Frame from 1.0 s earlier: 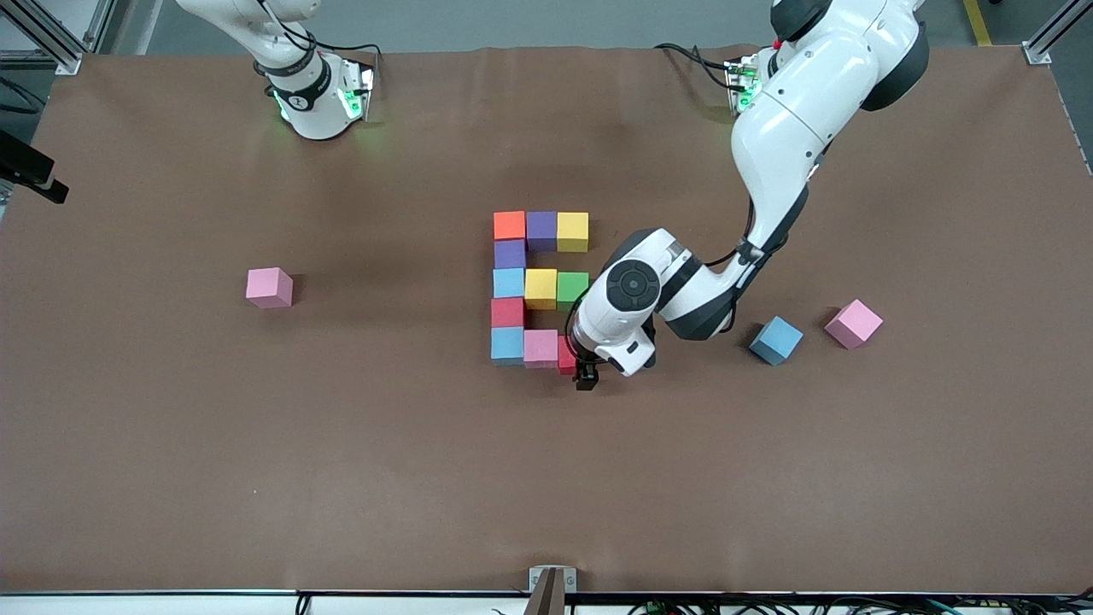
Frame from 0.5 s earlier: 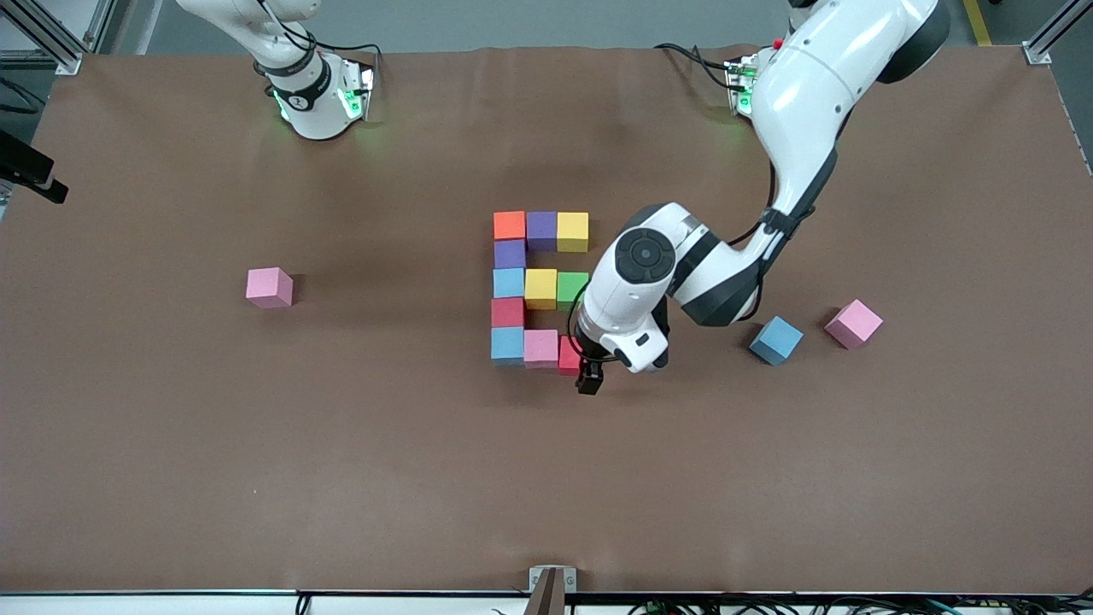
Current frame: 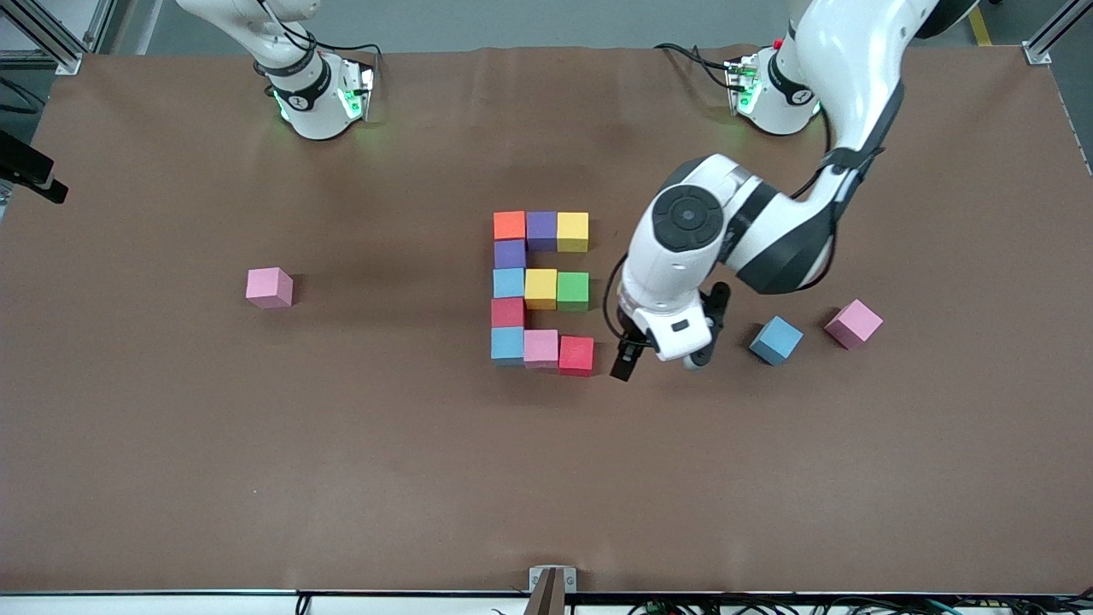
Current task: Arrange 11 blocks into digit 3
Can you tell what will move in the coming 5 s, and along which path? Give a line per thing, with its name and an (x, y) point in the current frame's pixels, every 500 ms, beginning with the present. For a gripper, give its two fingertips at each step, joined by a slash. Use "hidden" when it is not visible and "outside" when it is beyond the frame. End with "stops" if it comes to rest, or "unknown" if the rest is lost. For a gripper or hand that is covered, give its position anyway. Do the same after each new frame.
robot's left gripper: (623, 370)/(642, 322) (711, 355)/(748, 312) (807, 331)/(860, 296) (841, 290)/(904, 260) (871, 257)/(943, 235) (880, 225)/(953, 210) (872, 201)/(944, 187) (885, 202)/(956, 191) (904, 201)/(976, 196) stops

